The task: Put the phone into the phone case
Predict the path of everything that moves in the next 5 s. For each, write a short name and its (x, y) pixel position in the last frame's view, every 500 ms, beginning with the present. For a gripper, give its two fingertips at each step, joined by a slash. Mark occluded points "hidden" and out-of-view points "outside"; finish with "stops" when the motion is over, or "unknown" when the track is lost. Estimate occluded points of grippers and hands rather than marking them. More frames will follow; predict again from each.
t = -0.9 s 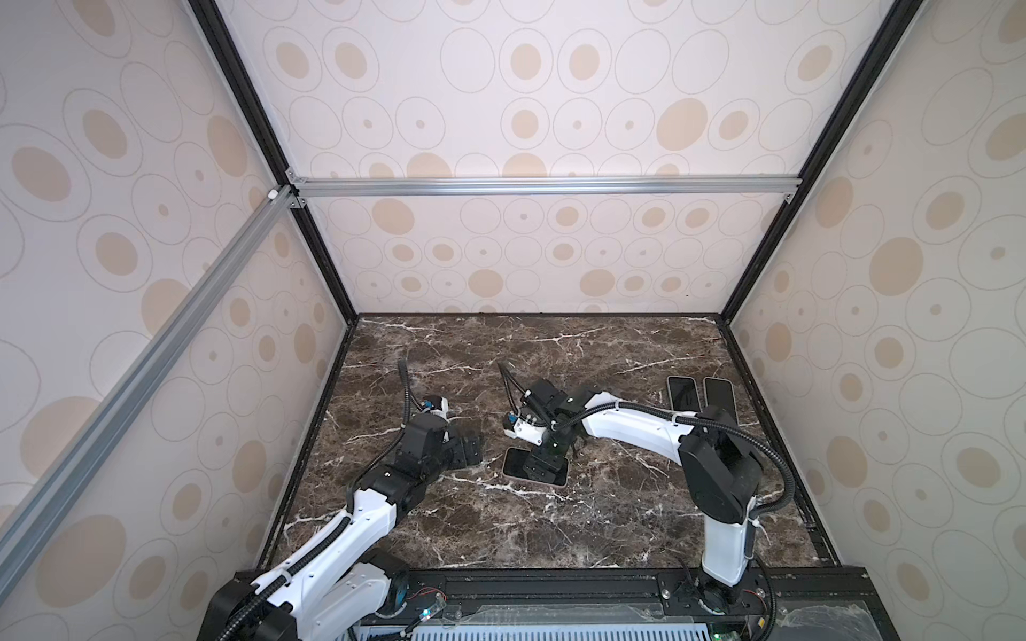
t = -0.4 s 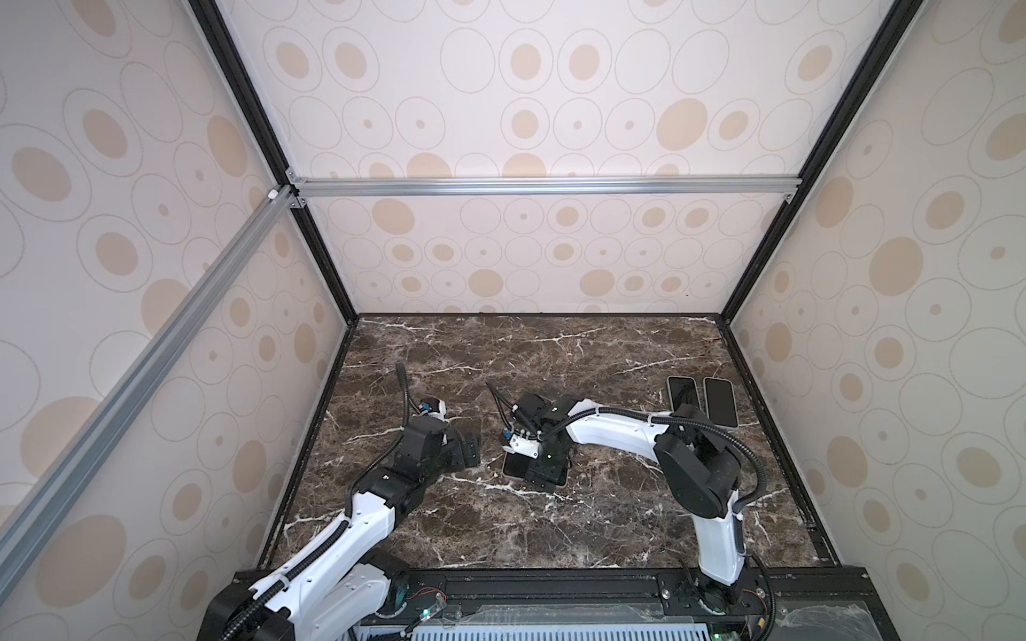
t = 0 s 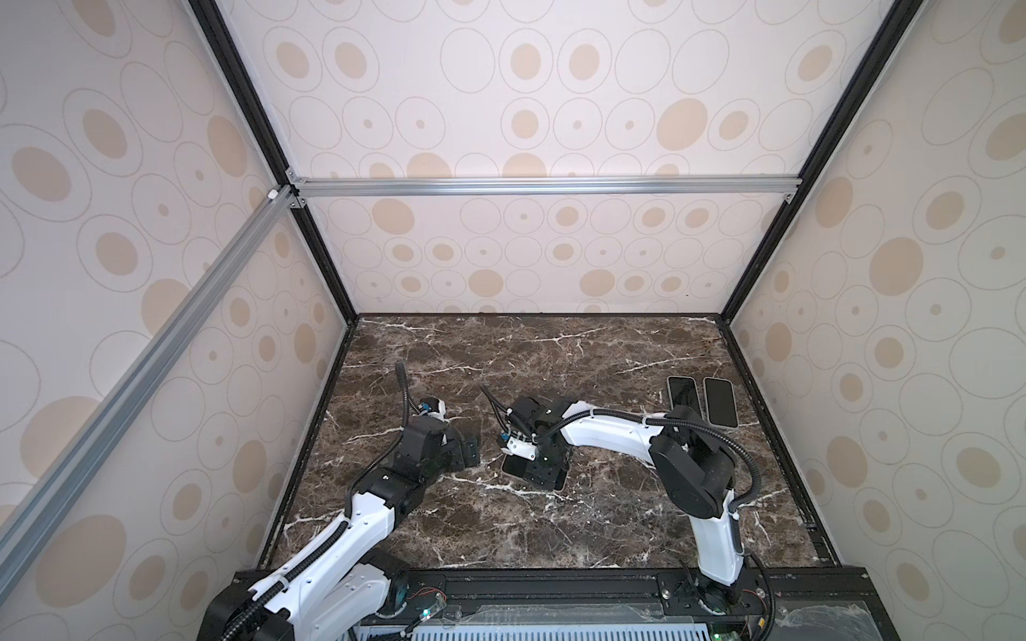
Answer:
black phone in case: (534, 470) (547, 455) (593, 409) (629, 398) (641, 399) stops
robot's left gripper: (437, 442)/(477, 437) (436, 440)/(475, 435) (437, 442)/(477, 437) (438, 441)/(477, 436) (434, 441)/(474, 435) (432, 442)/(471, 435) (423, 439)/(463, 431) (386, 419)/(428, 407) (369, 412)/(410, 400) (370, 407)/(412, 397) (374, 405)/(417, 398)
robot's right gripper: (539, 486)/(550, 457) (544, 470)/(562, 449) (584, 419)/(610, 412) (617, 406)/(645, 405) (628, 406)/(655, 407) (629, 406)/(656, 407) (625, 406)/(660, 407) (636, 396)/(675, 394) (651, 404)/(691, 406) stops

